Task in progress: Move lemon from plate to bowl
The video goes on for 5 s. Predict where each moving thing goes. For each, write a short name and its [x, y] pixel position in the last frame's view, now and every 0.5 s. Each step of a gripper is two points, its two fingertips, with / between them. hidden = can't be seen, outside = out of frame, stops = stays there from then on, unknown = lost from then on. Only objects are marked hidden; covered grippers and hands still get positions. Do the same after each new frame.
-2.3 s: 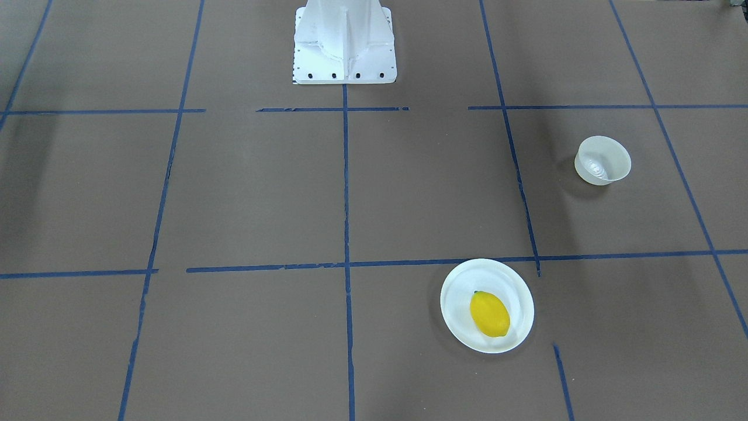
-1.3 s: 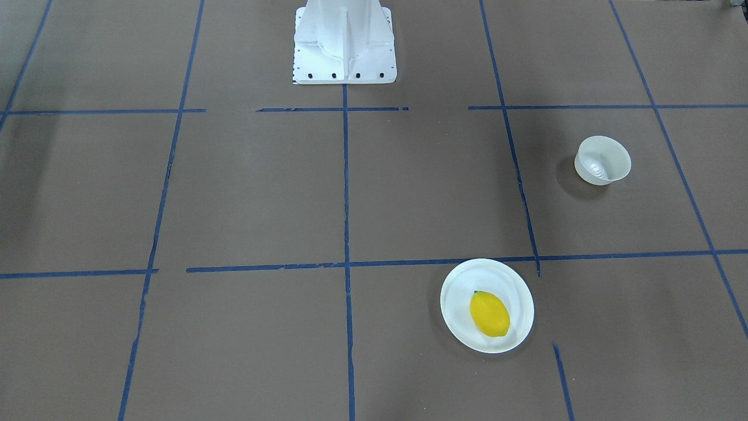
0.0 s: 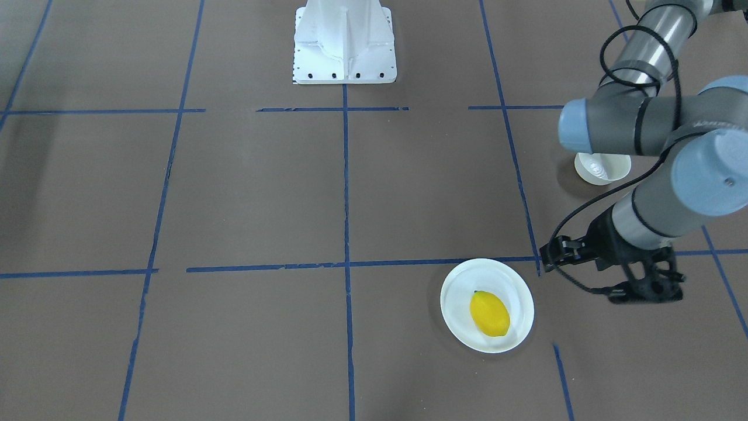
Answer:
yellow lemon: [490, 313] [490, 313] [490, 313] [490, 313] [490, 313] [495, 310] [522, 293] [550, 277] [600, 214] [622, 179] [619, 167]
robot's left gripper: [582, 275]/[533, 276] [525, 303]/[479, 307] [512, 303]/[467, 307] [508, 304]/[466, 308] [507, 304]/[466, 309] [509, 306]/[470, 312] [508, 313]/[479, 318] [550, 282]/[520, 287] [603, 209]/[573, 212] [643, 167]/[616, 169] [620, 157]/[594, 159]

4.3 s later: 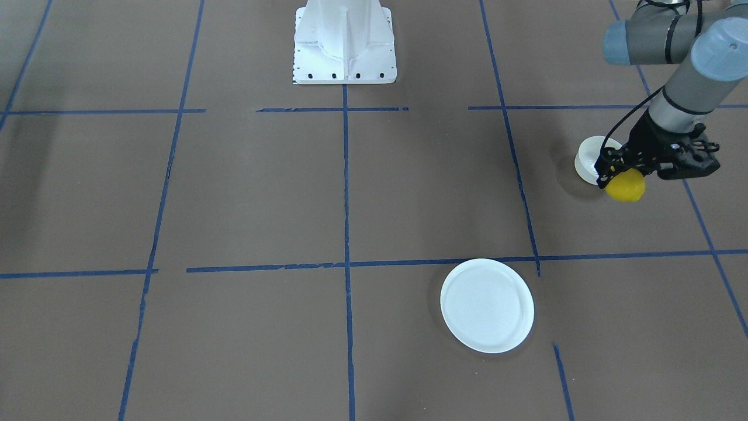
yellow lemon: [624, 184] [620, 172] [616, 160] [610, 154] [601, 158] stops
robot's left gripper: [634, 179]/[605, 181] [634, 161]/[607, 162] [617, 155]/[591, 157] [618, 152]/[592, 154] [625, 150]/[589, 151] [628, 153]/[590, 150] [681, 155]/[639, 149] outside/[704, 137] outside/[722, 139] outside outside

